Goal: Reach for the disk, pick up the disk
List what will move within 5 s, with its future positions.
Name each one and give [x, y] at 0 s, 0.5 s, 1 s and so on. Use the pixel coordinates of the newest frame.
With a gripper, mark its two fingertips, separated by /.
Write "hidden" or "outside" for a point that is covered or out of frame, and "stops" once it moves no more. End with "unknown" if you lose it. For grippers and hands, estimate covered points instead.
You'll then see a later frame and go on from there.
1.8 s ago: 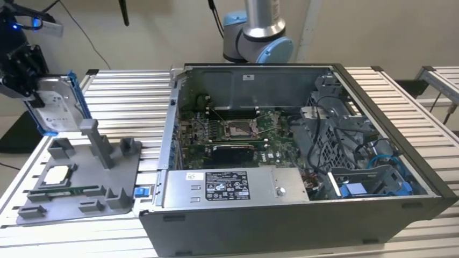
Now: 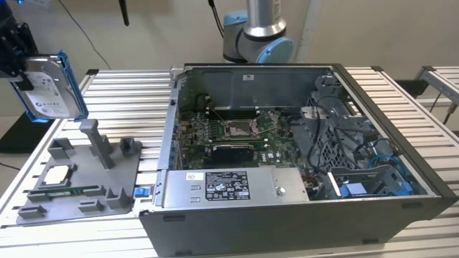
hard disk in blue caddy: [47, 87] [45, 83] [42, 78] [39, 71] [35, 63] [31, 56] [27, 48] [23, 39] [19, 32] [16, 28] [15, 25]
gripper: [31, 86]/[31, 86] [29, 82]/[29, 82] [25, 77]/[25, 77] [20, 70]/[20, 70] [16, 63]/[16, 63] [10, 55]/[10, 55] [4, 46]/[4, 46] outside outside outside outside

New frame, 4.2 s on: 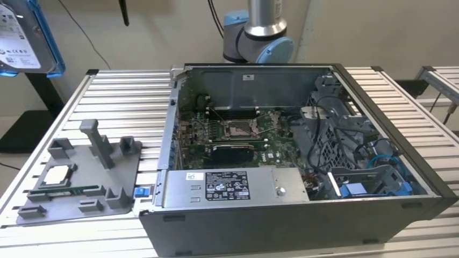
hard disk in blue caddy: [17, 29] [16, 27] [15, 25] [18, 25] [23, 24] [29, 23] [31, 22] [31, 22] [36, 22] [44, 22] [54, 22]
gripper: outside outside outside outside outside [5, 21]/[5, 21] [5, 18]/[5, 18] [5, 18]/[5, 18] [11, 18]/[11, 18] [19, 18]/[19, 18] [30, 18]/[30, 18]

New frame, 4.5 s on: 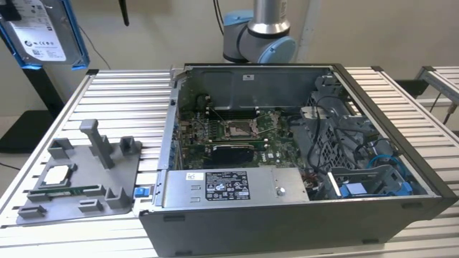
hard disk in blue caddy: [44, 22] [54, 22] [65, 22] [75, 22] [86, 21] [98, 21] [107, 21] [117, 21] [128, 21] [136, 21] [145, 21]
gripper: [19, 18]/[19, 18] [30, 18]/[30, 18] [41, 18]/[41, 18] [53, 18]/[53, 18] [65, 18]/[65, 18] [76, 18]/[76, 18] [87, 18]/[87, 18] [98, 18]/[98, 18] [108, 18]/[108, 18] [118, 18]/[118, 18] [127, 18]/[127, 18]

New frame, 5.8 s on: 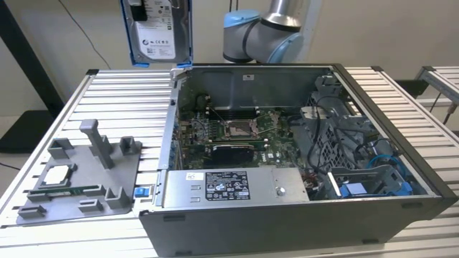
hard disk in blue caddy: [159, 21] [167, 20] [175, 20] [183, 20] [190, 20] [195, 20] [199, 19] [200, 19] [201, 19] [201, 19] [209, 19]
gripper: [142, 18]/[142, 18] [150, 18]/[150, 18] [159, 18]/[159, 18] [167, 18]/[167, 18] [174, 18]/[174, 18] [180, 18]/[180, 18] [183, 18]/[183, 18] [184, 18]/[184, 18] [184, 18]/[184, 18] [184, 18]/[184, 18] [191, 18]/[191, 18]

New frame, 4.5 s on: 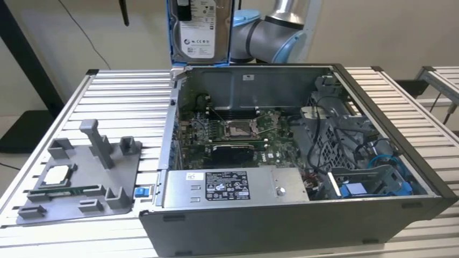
hard disk in blue caddy: [201, 19] [209, 19] [215, 20] [220, 21] [222, 22] [224, 24] [225, 26] [226, 29] [227, 32] [228, 35] [228, 36]
gripper: [184, 18]/[184, 18] [191, 18]/[191, 18] [200, 18]/[200, 18] [204, 19]/[204, 19] [207, 21]/[207, 21] [208, 23]/[208, 23] [209, 25]/[209, 25] [209, 27]/[209, 27] [209, 30]/[209, 30] [210, 33]/[210, 33] [210, 34]/[210, 34]

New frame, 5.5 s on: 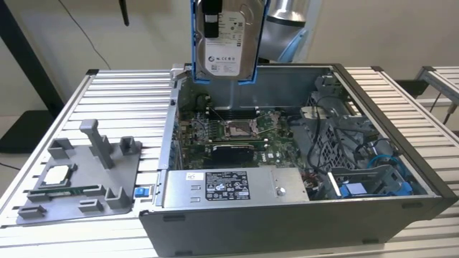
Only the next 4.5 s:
hard disk in blue caddy: [228, 36] [229, 39] [231, 42] [236, 44] [241, 47] [246, 50] [250, 52] [254, 56] [258, 59] [262, 63]
gripper: [210, 34]/[210, 34] [210, 36]/[210, 36] [211, 39]/[211, 39] [214, 42]/[214, 42] [219, 45]/[219, 45] [224, 47]/[224, 47] [229, 50]/[229, 50] [233, 54]/[233, 54] [237, 58]/[237, 58] [240, 61]/[240, 61]

